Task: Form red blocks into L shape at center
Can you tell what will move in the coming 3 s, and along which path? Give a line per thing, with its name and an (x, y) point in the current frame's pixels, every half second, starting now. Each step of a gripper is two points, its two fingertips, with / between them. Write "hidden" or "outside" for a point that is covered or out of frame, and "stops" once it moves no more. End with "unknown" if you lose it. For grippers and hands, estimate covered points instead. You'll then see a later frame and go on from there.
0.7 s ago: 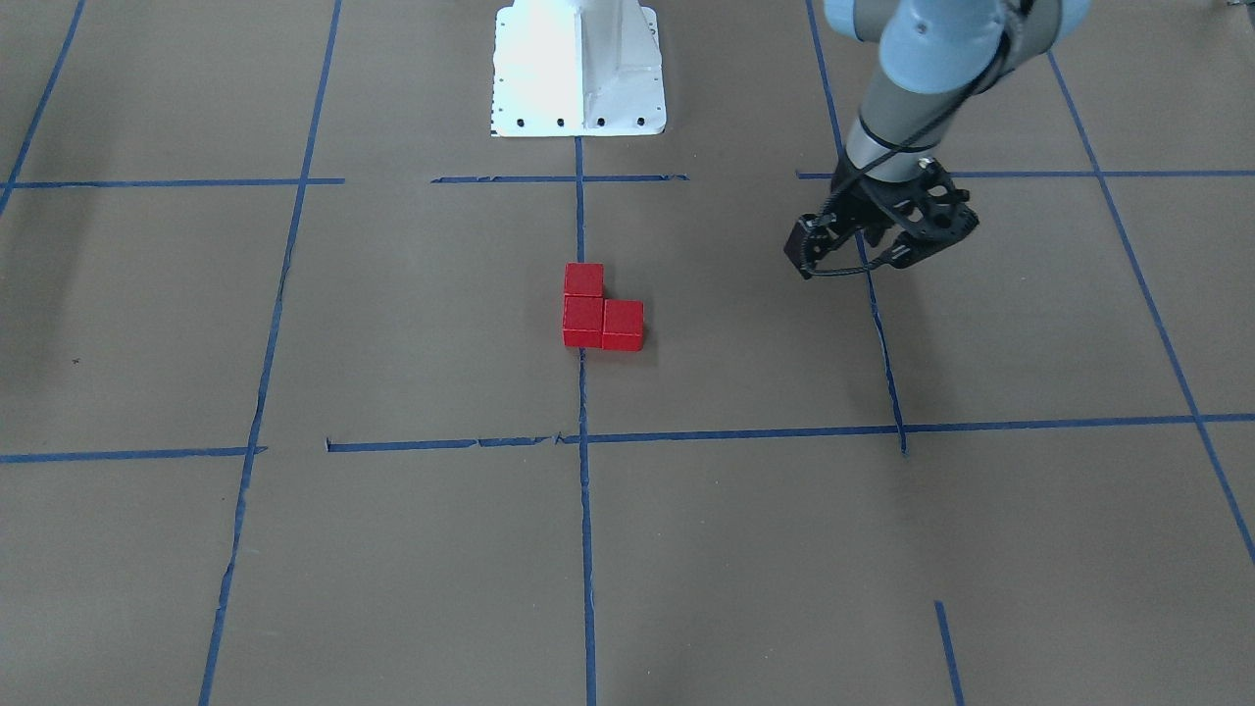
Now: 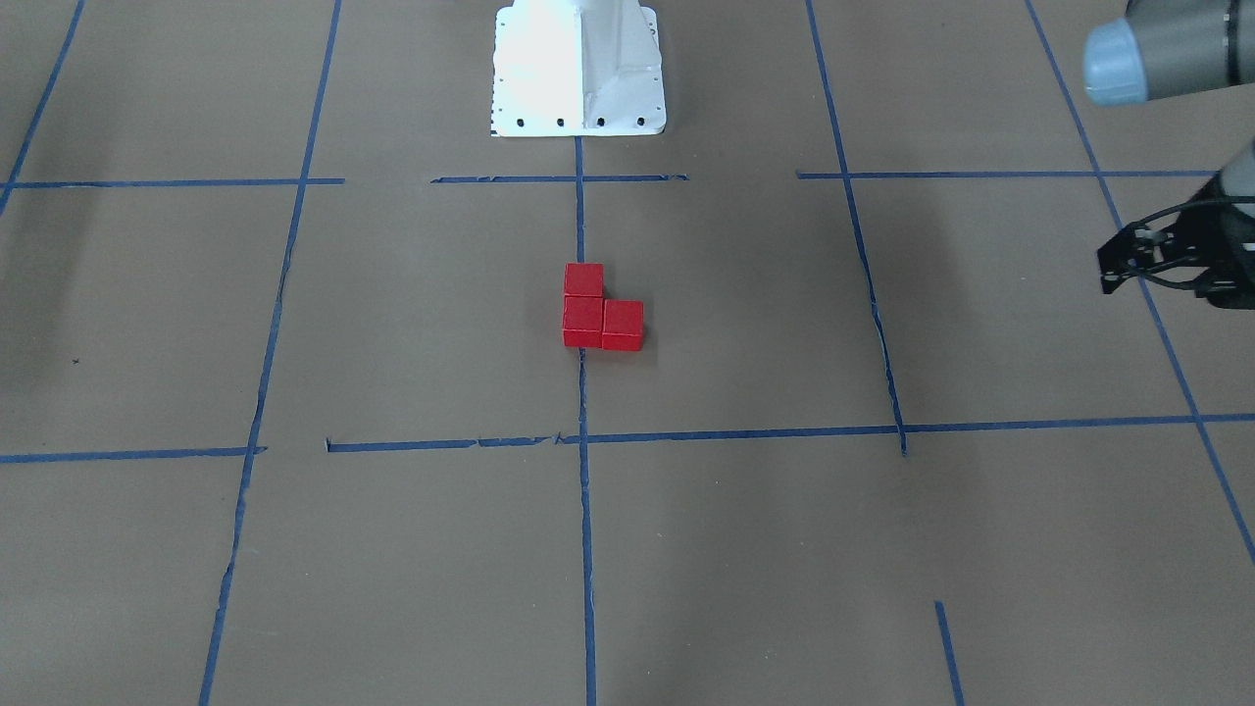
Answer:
robot's left gripper: (1190, 289)/(1105, 287) outside outside stops

